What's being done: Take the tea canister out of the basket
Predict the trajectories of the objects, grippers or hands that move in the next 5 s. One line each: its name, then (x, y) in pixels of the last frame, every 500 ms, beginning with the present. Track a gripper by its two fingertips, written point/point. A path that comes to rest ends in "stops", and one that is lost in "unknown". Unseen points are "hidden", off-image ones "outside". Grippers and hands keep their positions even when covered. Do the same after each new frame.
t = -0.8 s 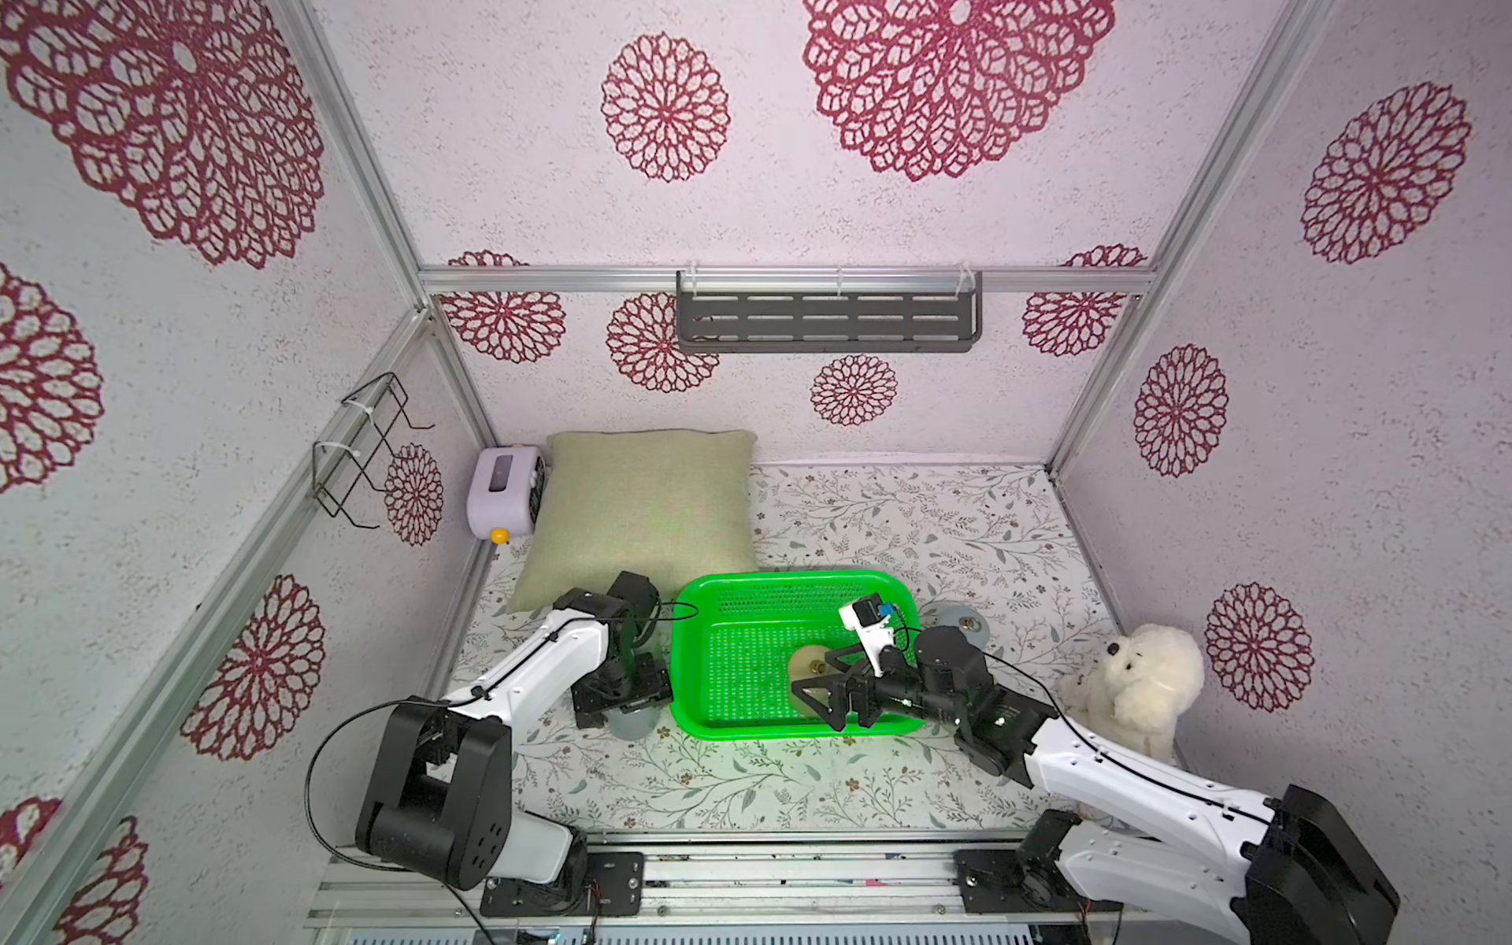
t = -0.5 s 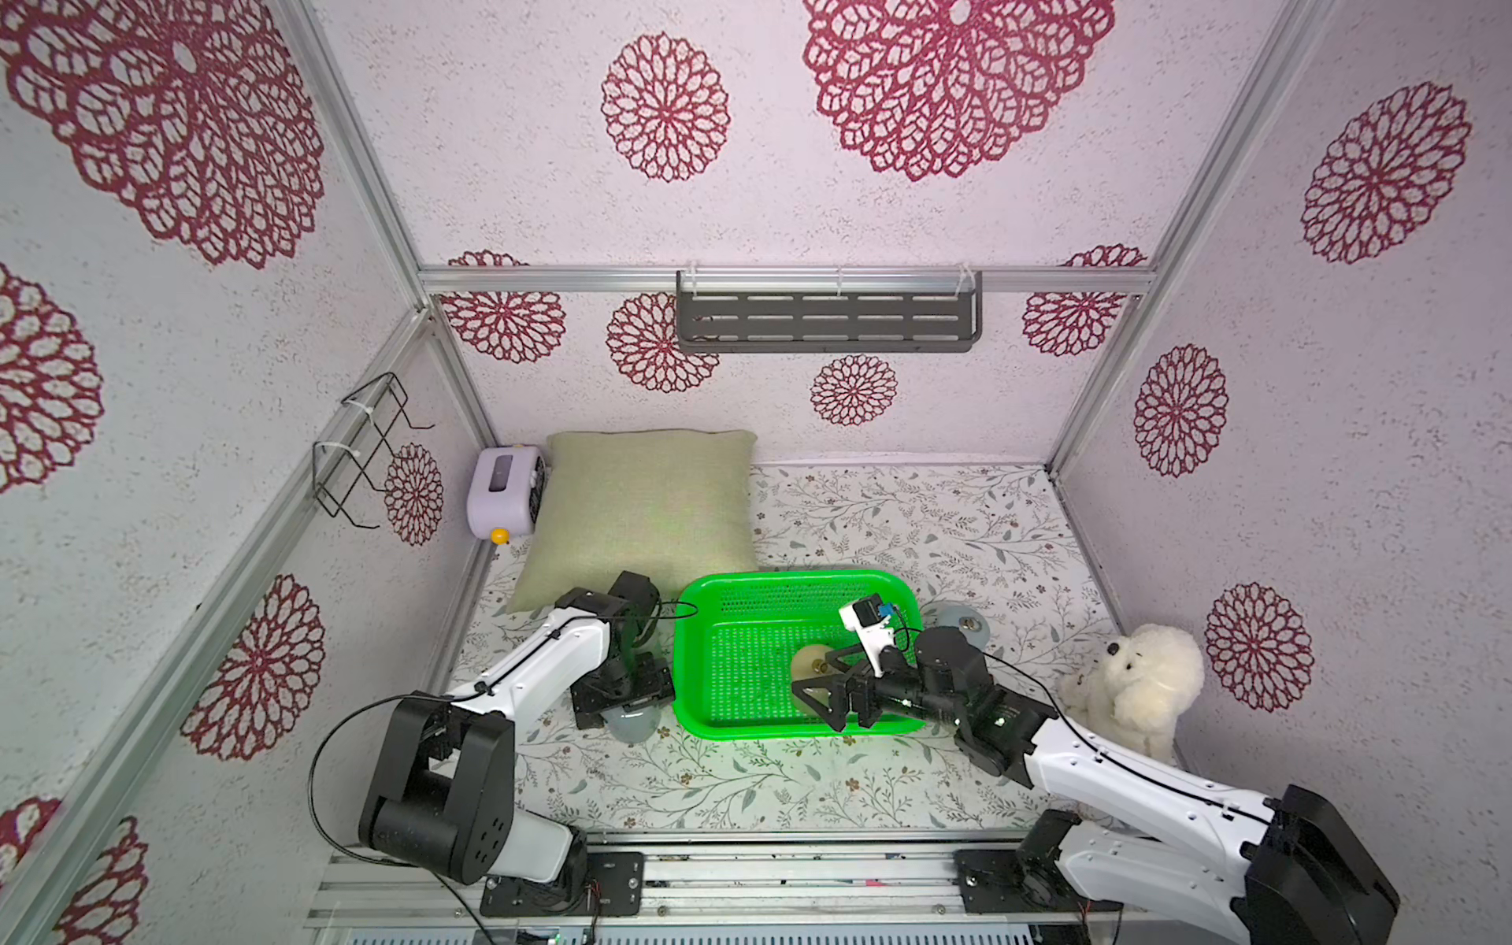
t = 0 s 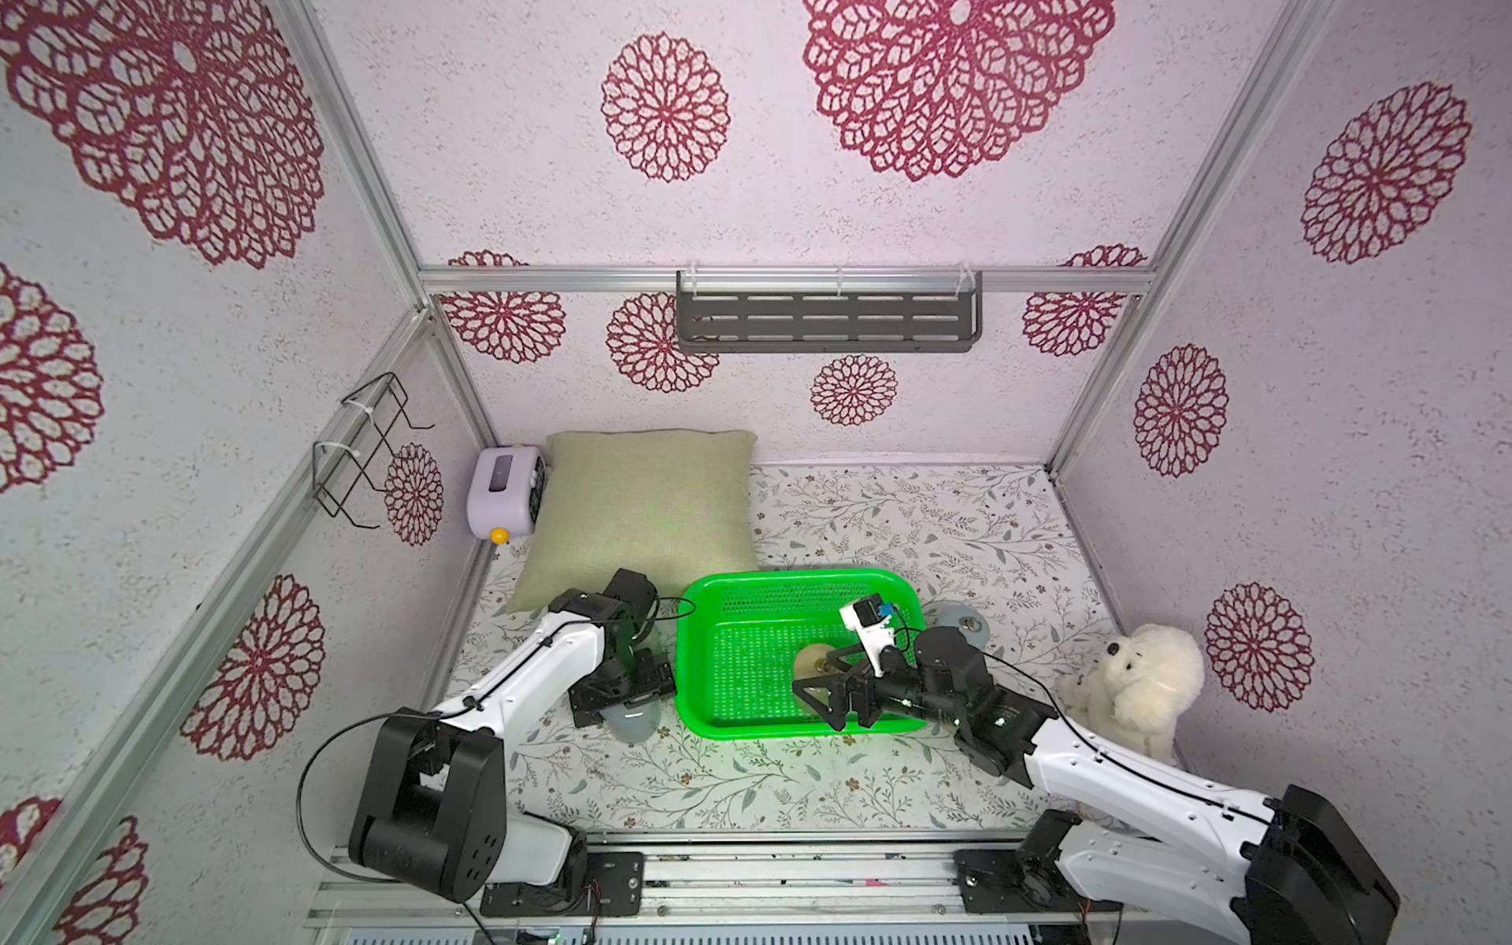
beige tea canister: (817, 678) (817, 678) (817, 680) hidden hidden hidden hidden hidden hidden (917, 567) (947, 553)
robot's left gripper: (603, 721)/(665, 700) (593, 680)/(656, 656) (660, 668)/(720, 659) (683, 675)/(743, 675) stops
robot's right gripper: (793, 687)/(827, 659) (797, 661)/(840, 638) (800, 662)/(851, 642) (797, 679)/(849, 657) (792, 702)/(843, 674) (794, 700)/(843, 671) (795, 699)/(838, 673) (800, 697)/(843, 671) (824, 615)/(873, 601) (892, 562)/(944, 559) (927, 548)/(978, 552)

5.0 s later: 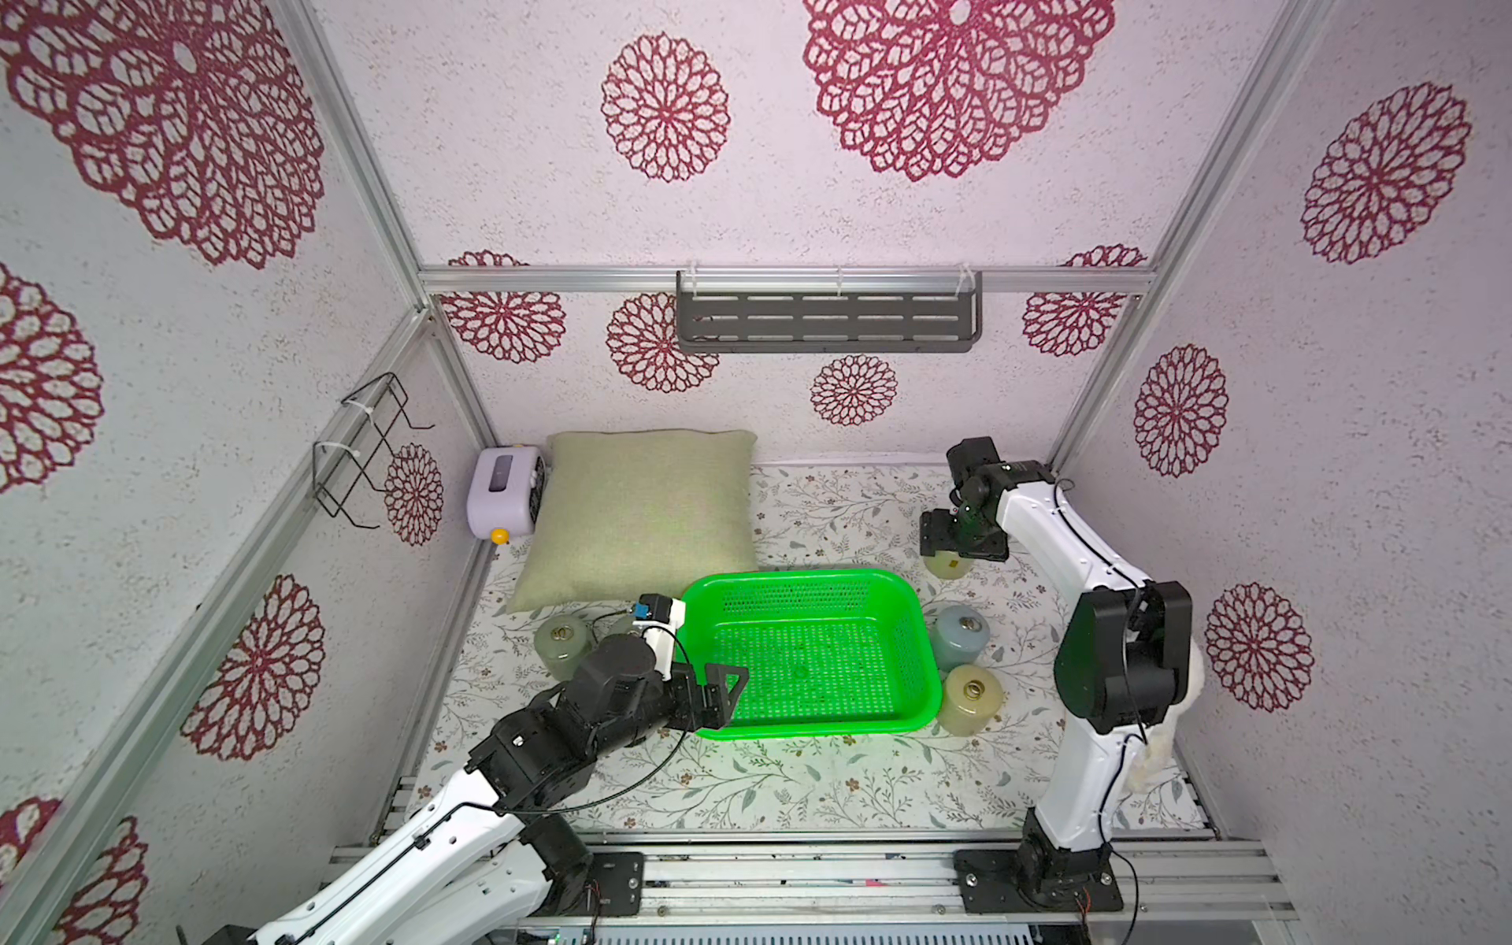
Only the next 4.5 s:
robot's left gripper: (693, 670)/(748, 675) (690, 670)/(745, 674) (688, 669)/(743, 673) (683, 667)/(739, 670) (664, 641)/(727, 637) (611, 584)/(677, 568) (529, 570)/(592, 553) (500, 578)/(560, 556) (504, 570)/(564, 552) (524, 587)/(582, 574)
robot's right gripper: (927, 548)/(978, 552) (921, 574)/(969, 579) (915, 579)/(962, 584) (916, 555)/(971, 563) (939, 539)/(997, 552) (962, 598)/(1023, 607) (975, 584)/(1037, 595) stops

